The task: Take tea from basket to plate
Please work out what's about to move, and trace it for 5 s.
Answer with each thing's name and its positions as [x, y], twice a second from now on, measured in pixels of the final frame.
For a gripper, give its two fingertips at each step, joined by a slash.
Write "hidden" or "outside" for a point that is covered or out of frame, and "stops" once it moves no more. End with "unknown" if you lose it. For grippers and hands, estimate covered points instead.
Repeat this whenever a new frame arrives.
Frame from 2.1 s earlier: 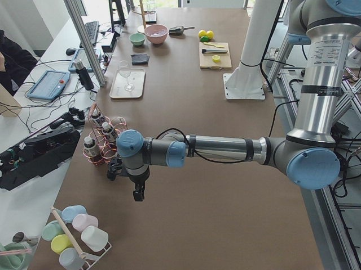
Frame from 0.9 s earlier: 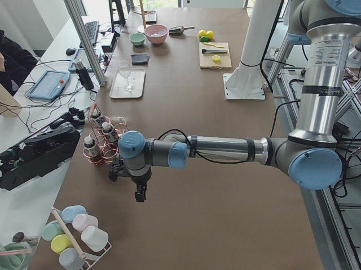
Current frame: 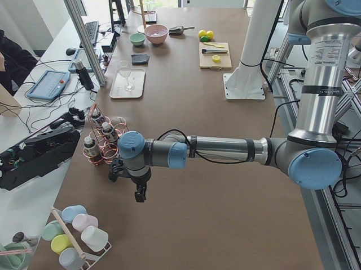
robot's left gripper: [143, 199]/[147, 179] [143, 199]/[147, 179] [142, 198]/[146, 178] [143, 197]/[146, 178] [143, 198]/[147, 178] [143, 198]/[147, 178] [140, 195]/[144, 176] [120, 175]/[129, 158] [97, 150]/[115, 138] [84, 126]/[106, 121] [81, 111]/[103, 111]

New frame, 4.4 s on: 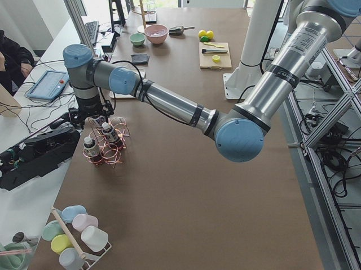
copper wire basket: [107, 139] [107, 139] [107, 139] [107, 138] [107, 136] [110, 133] [128, 120] [146, 106] [161, 95] [172, 86] [179, 84]
tea bottle with white cap: [99, 122] [99, 122] [99, 122] [99, 121] [98, 119] [101, 116] [117, 104] [134, 92] [149, 81] [163, 73] [170, 70]
tea bottle with white cap: [92, 150] [92, 150] [93, 150] [93, 149] [94, 147] [98, 144] [116, 131] [134, 118] [150, 106] [163, 96] [171, 92]
tea bottle with white cap: [111, 135] [111, 135] [111, 135] [112, 133] [112, 131] [116, 128] [133, 115] [151, 102] [166, 91] [177, 83] [184, 79]
robot's left gripper: [85, 131]/[107, 124] [81, 112]/[103, 111] [79, 108]/[99, 108] [80, 111]/[100, 112] [87, 112]/[93, 113] [89, 104]/[94, 104] [105, 85]/[110, 86] [129, 68]/[134, 68] [148, 66]/[153, 65] [165, 59]/[169, 59] [180, 50]/[183, 50]
robot's right gripper: [190, 3]/outside [190, 3]/outside [189, 2]/outside [189, 2]/outside [188, 2]/outside [183, 2]/outside [182, 5]/[182, 1] [182, 6]/[182, 1] [181, 6]/[180, 1] [178, 7]/[177, 2] [177, 9]/[175, 5]

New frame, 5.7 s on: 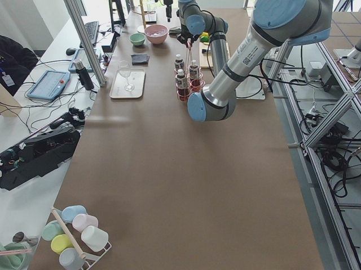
tea bottle with white cap: [180, 67] [181, 65] [182, 64] [182, 64] [183, 64] [183, 64] [183, 64] [183, 64] [181, 60] [178, 52] [156, 47]
robot's right gripper: [171, 22]/[173, 18] [167, 32]/[171, 28] [163, 38]/[169, 34] [169, 49]/[175, 44] [175, 55]/[181, 50] [178, 57]/[183, 52] [181, 59]/[185, 54] [182, 58]/[185, 55] [182, 54]/[184, 51] [178, 41]/[180, 39] [154, 35]/[157, 32]

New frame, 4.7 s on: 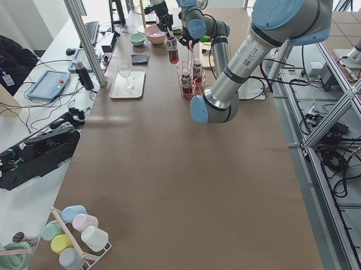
copper wire basket: [192, 78] [190, 77] [181, 77] [171, 76] [159, 82] [141, 106] [122, 127] [109, 135] [104, 136] stops
tea bottle with white cap: [172, 48] [147, 46] [140, 50] [134, 54] [130, 58] [130, 62] [130, 65] stops
tea bottle with white cap: [186, 83] [185, 83] [175, 84] [164, 85] [152, 92] [131, 118] [111, 142] [94, 148] [88, 148] stops
tea bottle with white cap: [197, 71] [195, 71] [186, 71] [177, 71] [165, 77] [147, 101] [129, 123] [115, 130] [110, 131] stops
robot's left gripper: [189, 50]/[192, 49] [187, 49]/[190, 48] [183, 45]/[186, 45] [172, 43]/[176, 43] [151, 54]/[155, 53] [127, 79]/[132, 78] [106, 99]/[112, 99] [90, 106]/[96, 107] [86, 106]/[91, 107] [83, 107]/[88, 108] [83, 110]/[88, 111]
robot's right gripper: [172, 38]/[174, 36] [146, 34]/[149, 32] [134, 40]/[136, 38] [132, 45]/[133, 43] [130, 51]/[131, 48] [130, 54]/[131, 51] [131, 55]/[132, 52] [132, 56]/[132, 52] [130, 53]/[131, 49] [141, 42]/[142, 38] [161, 29]/[160, 23]

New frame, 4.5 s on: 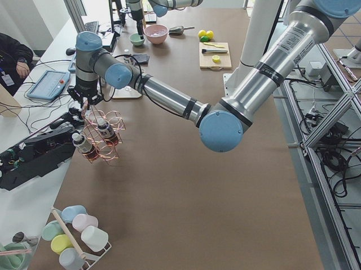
tea bottle with white cap: [107, 131] [109, 132] [110, 133] [111, 133] [113, 134] [115, 134] [115, 134] [115, 134] [115, 134] [115, 134] hidden
robot's left gripper: [83, 107]/[88, 109] [84, 110]/[89, 111] [86, 110]/[91, 111] [86, 111]/[91, 112] [87, 111]/[92, 113] [86, 111]/[93, 113] [79, 108]/[99, 113] [79, 106]/[99, 110] [80, 101]/[100, 100] [99, 118]/[114, 107] [117, 147]/[125, 129]
robot's right gripper: [143, 41]/[143, 36] [163, 28]/[162, 22] [174, 15]/[174, 9] [181, 8]/[181, 3] [183, 8]/[183, 3] [184, 8]/[184, 3] [183, 8]/[183, 3] stops

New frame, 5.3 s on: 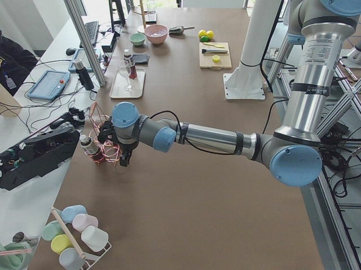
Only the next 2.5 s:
robot's left gripper: [126, 161]/[133, 143] [138, 179]/[143, 161] [151, 201]/[154, 181] stops

